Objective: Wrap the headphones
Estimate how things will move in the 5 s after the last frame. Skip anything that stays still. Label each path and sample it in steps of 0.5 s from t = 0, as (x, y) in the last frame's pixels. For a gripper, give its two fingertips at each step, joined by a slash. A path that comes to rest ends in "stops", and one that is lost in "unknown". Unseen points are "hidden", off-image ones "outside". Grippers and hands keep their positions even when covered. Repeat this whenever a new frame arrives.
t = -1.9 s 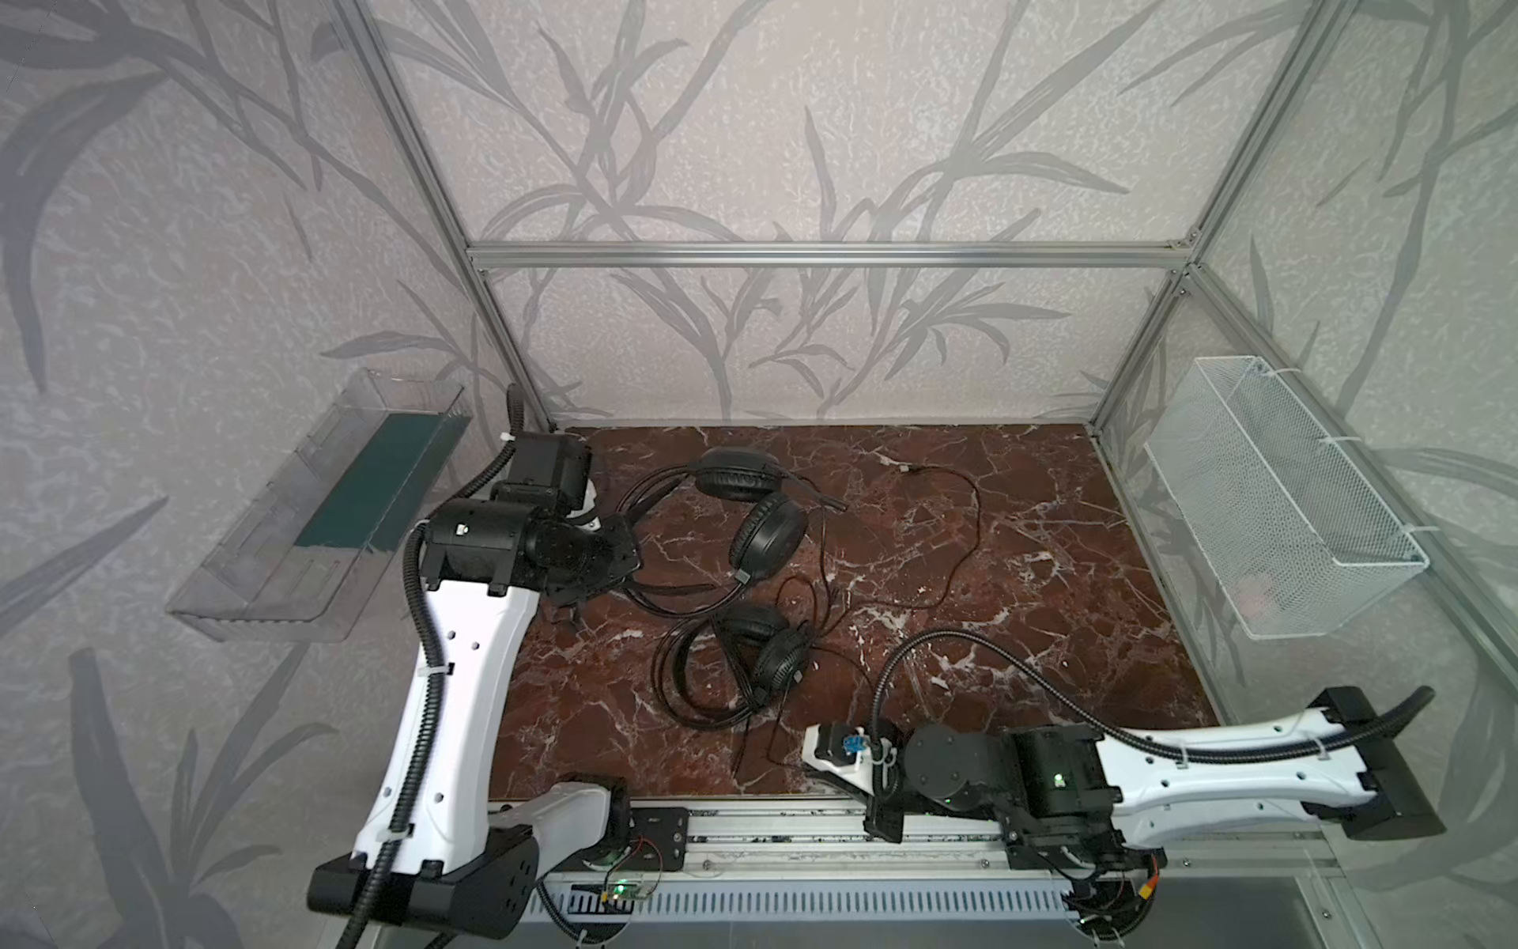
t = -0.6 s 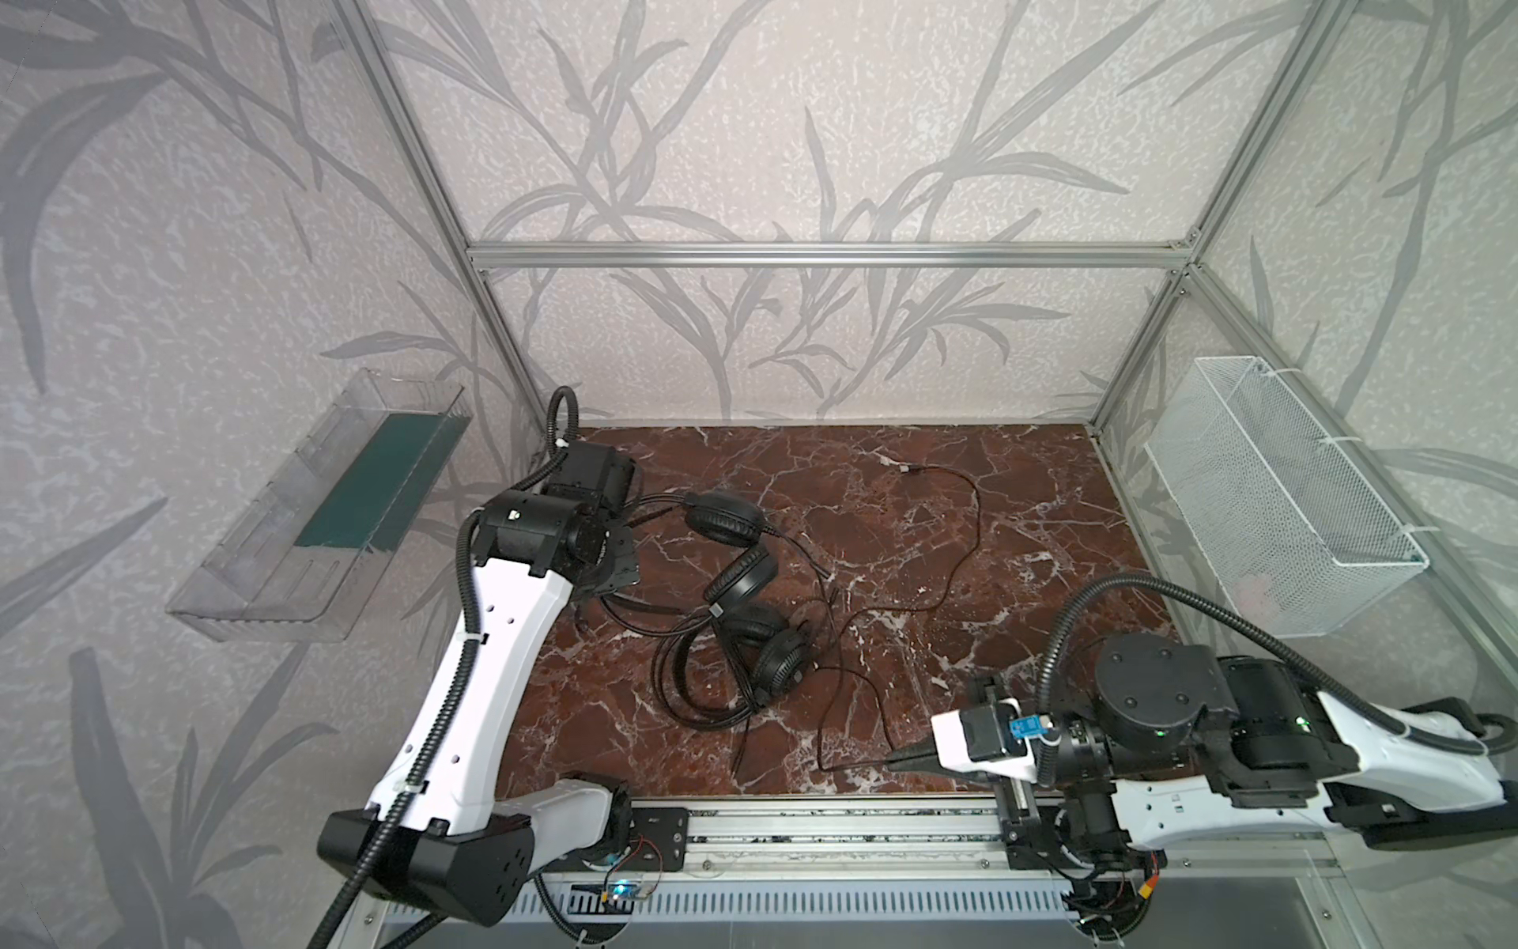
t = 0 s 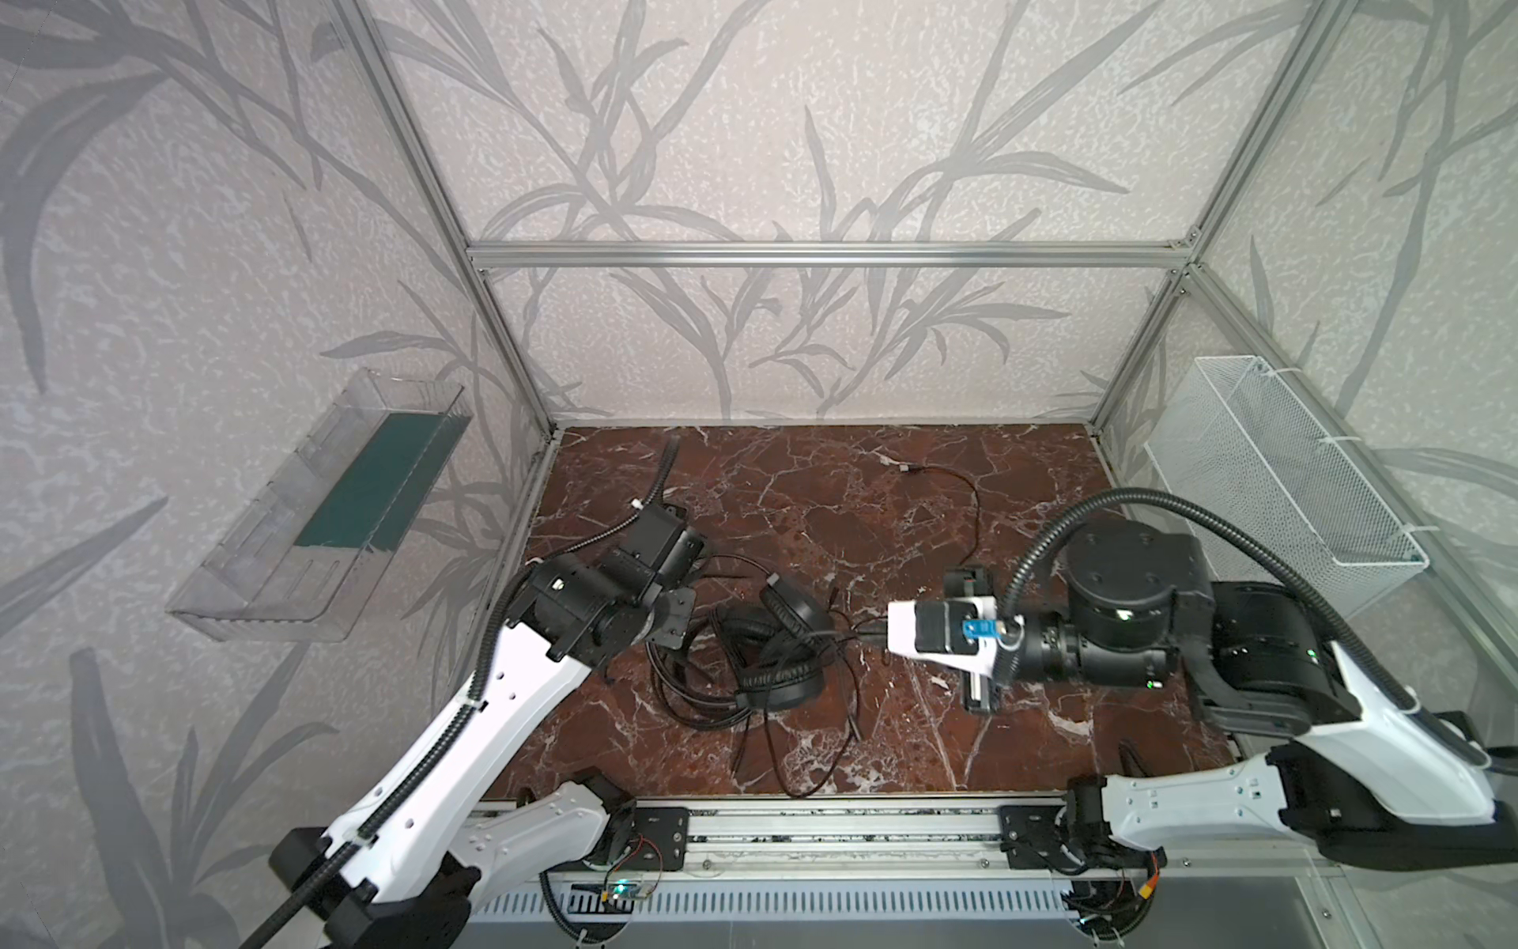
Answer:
black headphones with microphone: (757, 641) (766, 671) (773, 645) (780, 619) (788, 593) (801, 551) (788, 538) (775, 526) (750, 499) (724, 463) (728, 457)
left gripper: (683, 617)/(676, 629) (690, 643)/(683, 657) (685, 624)/(680, 639) (681, 605)/(677, 621) (676, 586)/(674, 603) (690, 551)/(690, 568) (676, 541)/(676, 558) (665, 535)/(665, 551) (646, 516)/(646, 533) (633, 486)/(633, 502) (646, 481)/(644, 496)
right gripper: (847, 631)/(847, 638) (840, 515)/(840, 522) (838, 510)/(838, 517) (836, 505)/(836, 512) (835, 501)/(835, 508) (858, 549)/(858, 556) (862, 567)/(862, 574) (858, 578)/(858, 585) (831, 583)/(829, 590) (831, 625)/(829, 633) (834, 672)/(832, 679)

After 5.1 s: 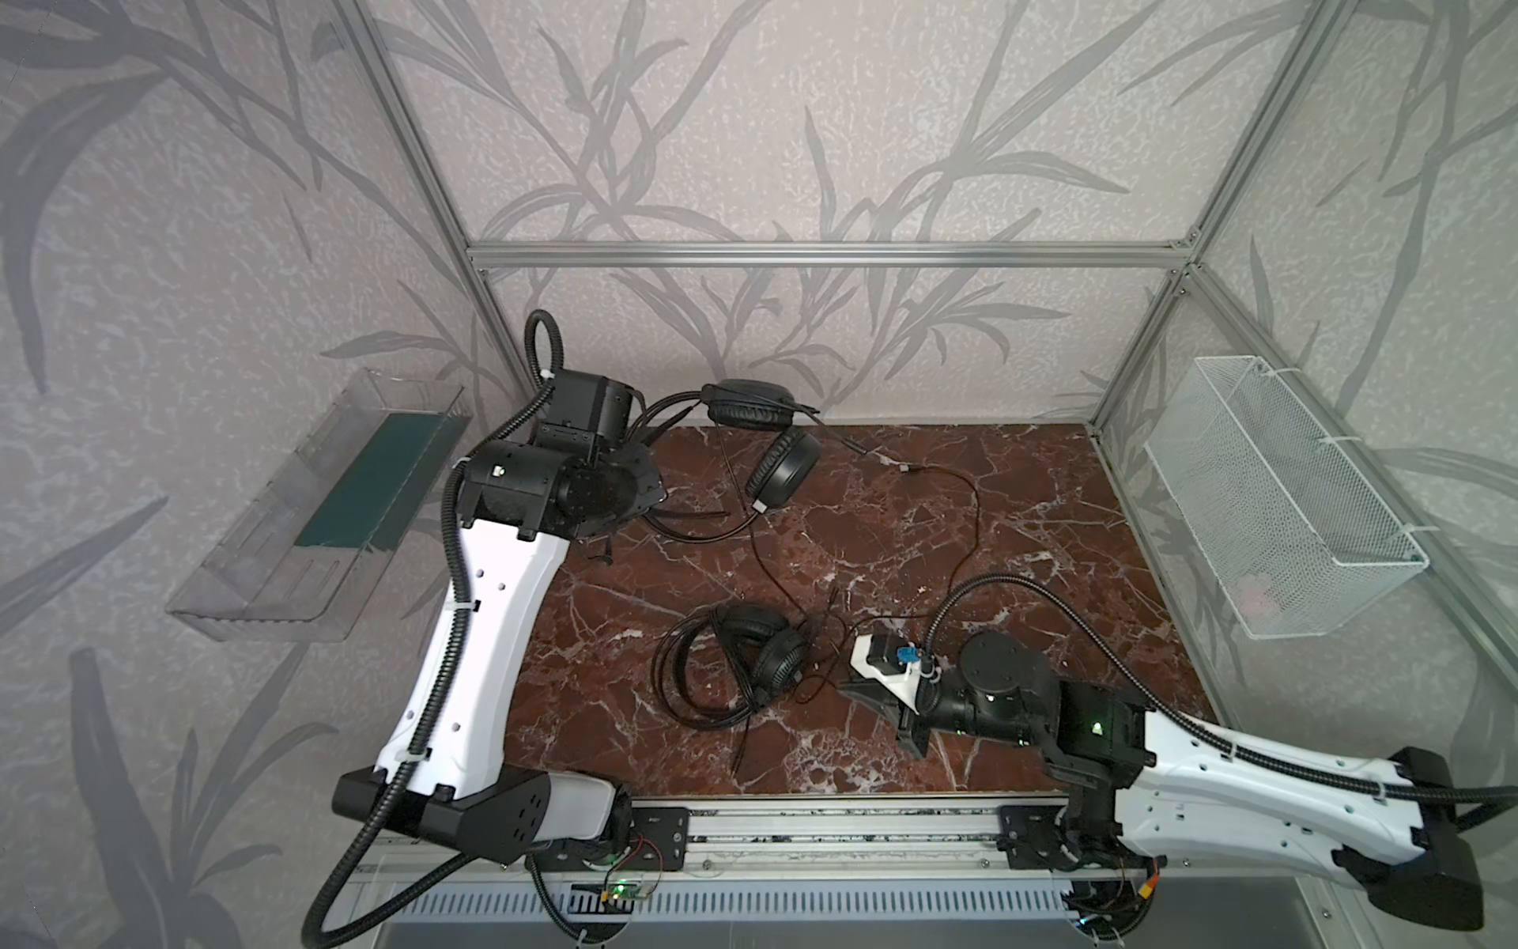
black headphones with microphone: (731, 458) (733, 520) (743, 567) (748, 587) (749, 588) (751, 589) (753, 590) (756, 595) (757, 598) (761, 595) (754, 543)
left gripper: (650, 482)/(648, 496) (662, 527)/(657, 541) (672, 566)/(665, 578) (677, 583)/(670, 595) (680, 585)/(673, 597) (682, 586)/(675, 598) (685, 586)/(677, 598) (686, 589)/(678, 601) (686, 591)/(678, 603) (681, 586)/(676, 600) (657, 546)/(657, 562)
right gripper: (835, 681)/(832, 688) (828, 676)/(828, 683) (785, 666)/(785, 673) (757, 641)/(757, 648) (738, 605)/(738, 612) (737, 572)/(736, 579) (748, 540)/(746, 547) (796, 480)/(774, 510) (859, 420)/(806, 470) (977, 517)/(925, 555) (904, 612)/(873, 633)

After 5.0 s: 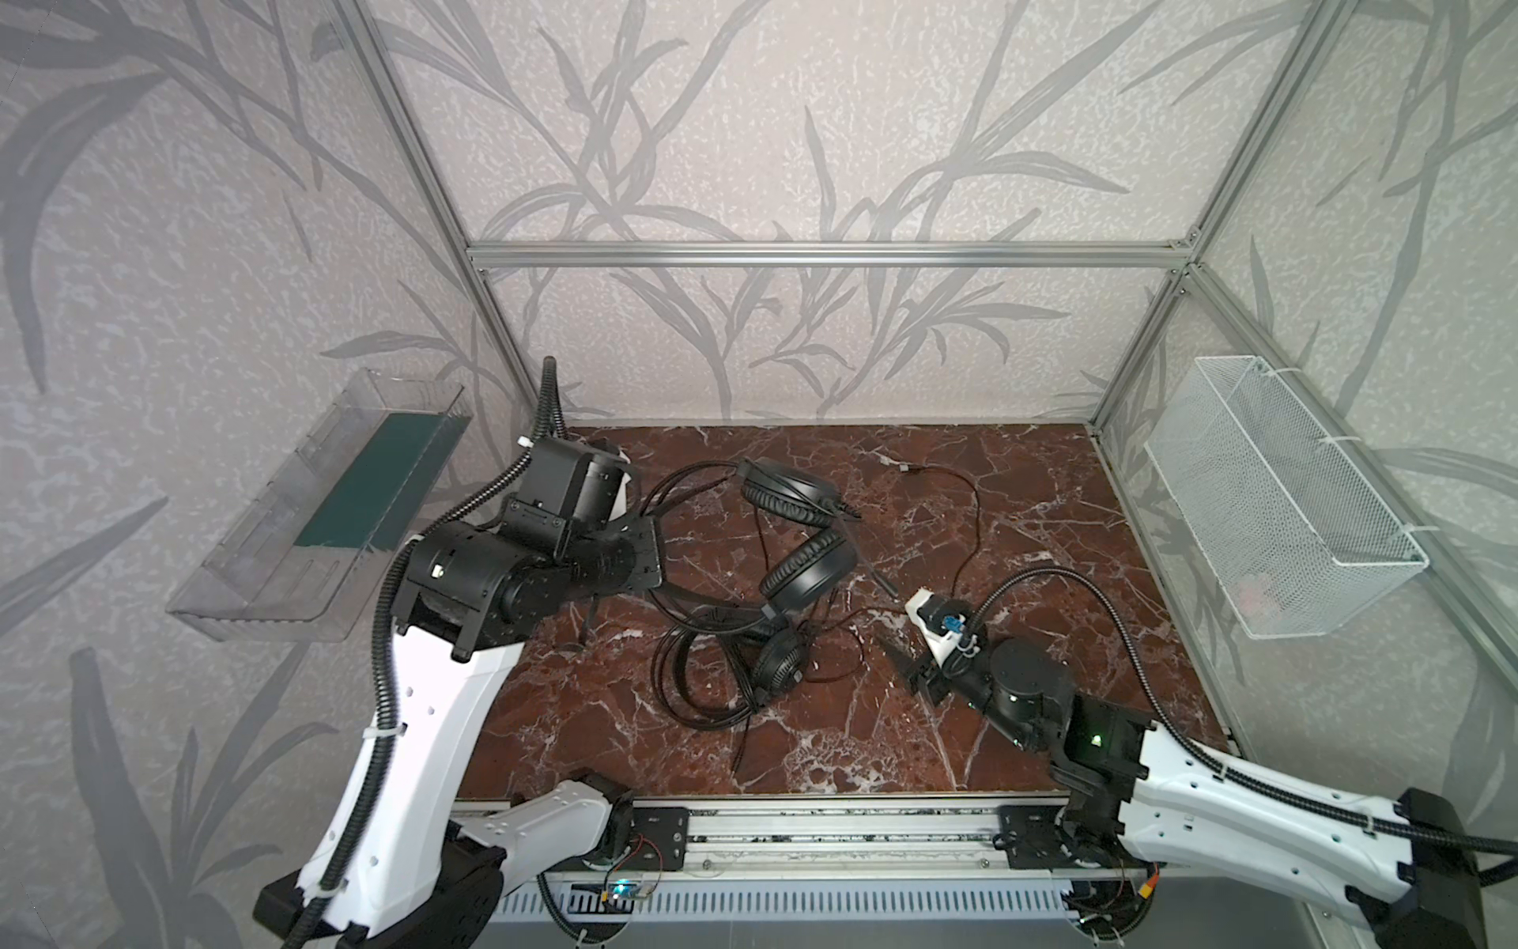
black headphones with microphone: (754, 543) (759, 489) (766, 472) (766, 465) (764, 465) (756, 463) (754, 463) (754, 463) (754, 463) (739, 448) (722, 448)
left gripper: (657, 546)/(657, 562) (657, 503)/(659, 520) (659, 486)/(662, 503) (655, 484)/(657, 501) (652, 484)/(655, 501) (644, 484)/(647, 501) (643, 484)/(645, 501) (643, 484)/(645, 501) (643, 484)/(645, 501) (635, 470)/(637, 487) (639, 463)/(638, 478)
right gripper: (904, 612)/(873, 633) (842, 633)/(821, 652) (842, 619)/(823, 636) (863, 600)/(849, 612) (842, 567)/(832, 577) (838, 549)/(831, 557) (824, 570)/(817, 577) (807, 573)/(800, 580) (808, 570)/(801, 577) (805, 624)/(799, 631) (826, 698)/(822, 706)

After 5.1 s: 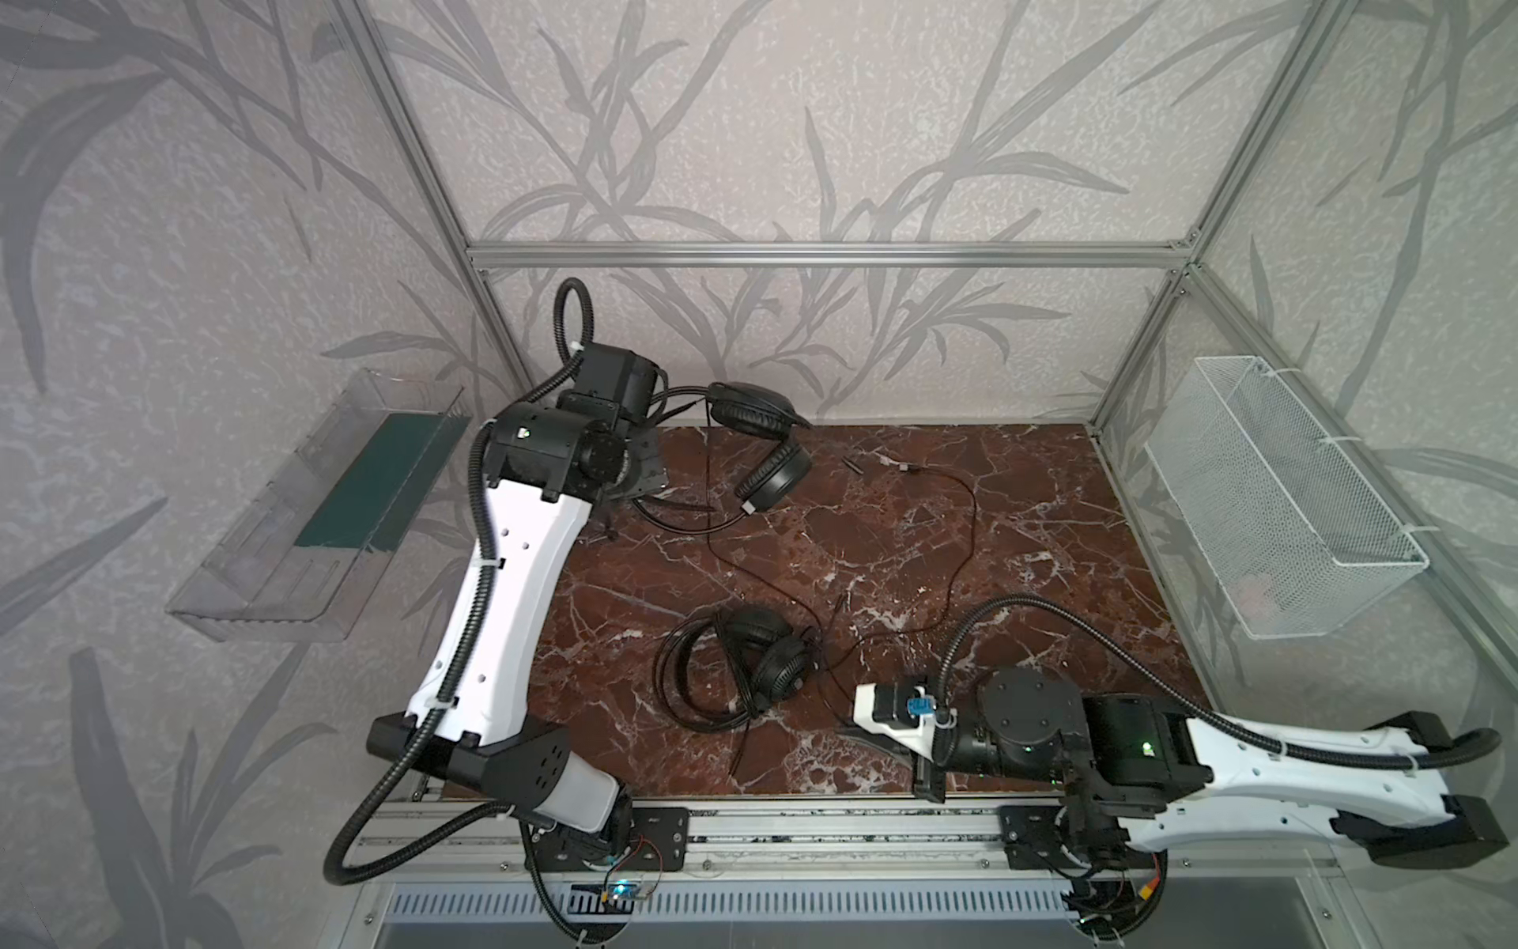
black headphones with microphone: (719, 456) (731, 537) (748, 581) (764, 611) (785, 656) (785, 659) (789, 676) (780, 687) (770, 684) (772, 678) (773, 666)
left gripper: (645, 465)/(643, 479) (665, 529)/(659, 542) (683, 566)/(676, 577) (698, 587)/(691, 599) (716, 622)/(709, 634) (702, 636)/(694, 650) (696, 644)/(688, 659) (685, 651)/(678, 666) (677, 650)/(670, 665) (681, 643)/(674, 657) (683, 633)/(676, 647)
right gripper: (842, 721)/(840, 728) (872, 689)/(870, 696) (872, 649)/(872, 656) (880, 578)/(880, 585) (877, 522)/(877, 529) (863, 451)/(863, 458) (834, 472)/(834, 479) (834, 508)/(834, 517) (853, 560)/(855, 575) (909, 610)/(898, 651) (885, 700)/(874, 757)

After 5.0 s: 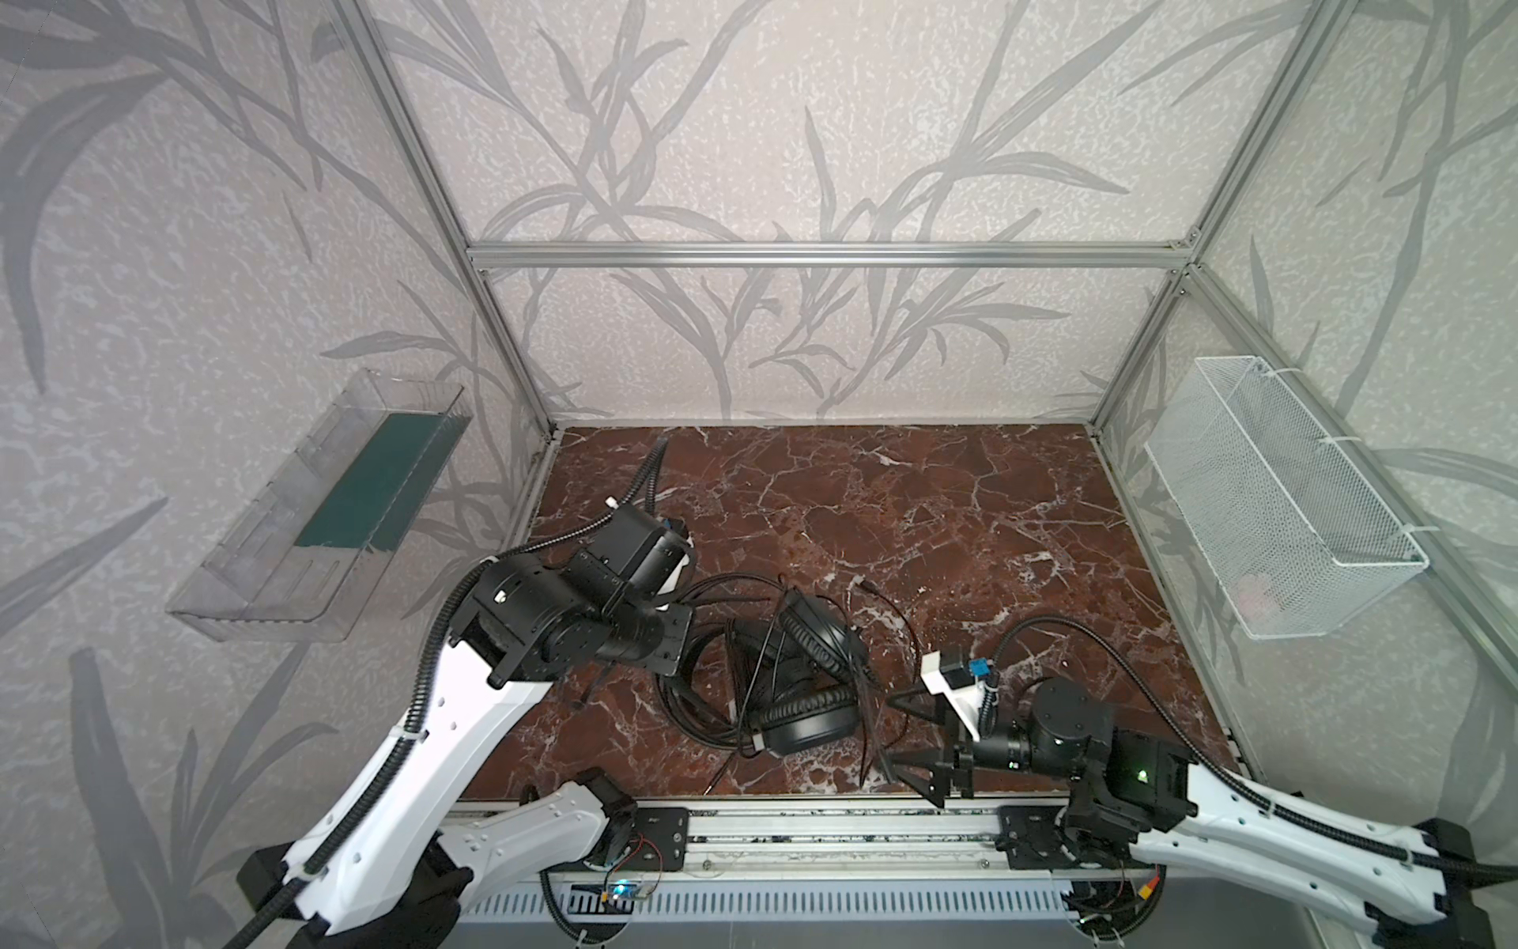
black headphones with microphone: (773, 667) (771, 662) (761, 643) (756, 642) (765, 622) (778, 585) (780, 555) (779, 528) (775, 483) (767, 499) (759, 559)
left gripper: (683, 633)/(676, 648) (681, 629)/(674, 643) (676, 612)/(671, 626) (670, 615)/(666, 630) (672, 604)/(668, 619) (677, 580)/(675, 597) (671, 556)/(670, 572) (663, 533)/(665, 549) (666, 495)/(667, 511) (675, 500)/(672, 515) (684, 543)/(678, 556)
right gripper: (887, 700)/(875, 759) (861, 702)/(863, 721) (889, 747)/(889, 754) (939, 686)/(938, 694) (984, 595)/(962, 615) (946, 595)/(898, 632) (880, 595)/(858, 621) (855, 601)/(846, 621) (837, 636)/(831, 647) (819, 666)/(817, 673) (820, 677)/(820, 684)

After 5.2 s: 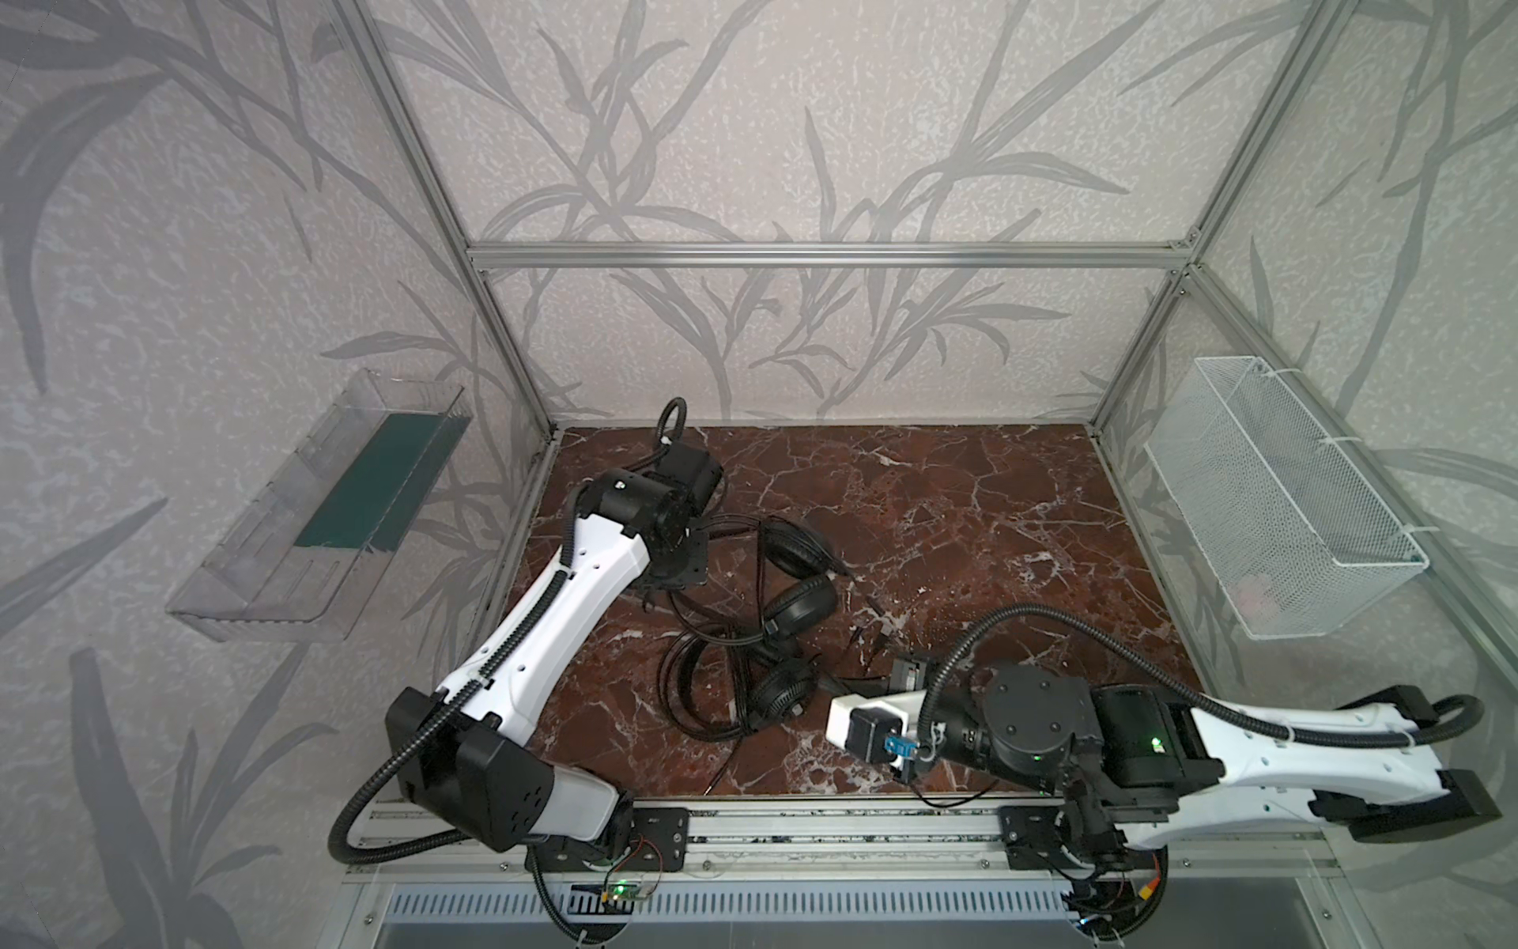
black headphones with microphone: (757, 584) (778, 623) (790, 636) (802, 650) (808, 648) (815, 623) (812, 565) (796, 519) (802, 503) (806, 496) (792, 491)
left gripper: (688, 560)/(681, 572) (707, 599)/(700, 611) (714, 612)/(707, 626) (722, 626)/(715, 640) (723, 623)/(718, 638) (725, 601)/(721, 616) (716, 556)/(715, 573) (694, 524)/(694, 541) (700, 510)/(700, 527) (705, 503)/(705, 520) (690, 498)/(690, 515)
right gripper: (821, 681)/(821, 688) (831, 599)/(831, 606) (828, 553)/(828, 560) (826, 507)/(826, 514) (820, 505)/(820, 512) (825, 527)/(825, 534) (837, 571)/(837, 579) (837, 607)/(836, 616) (851, 619)/(847, 629) (856, 603)/(851, 614) (866, 595)/(859, 607)

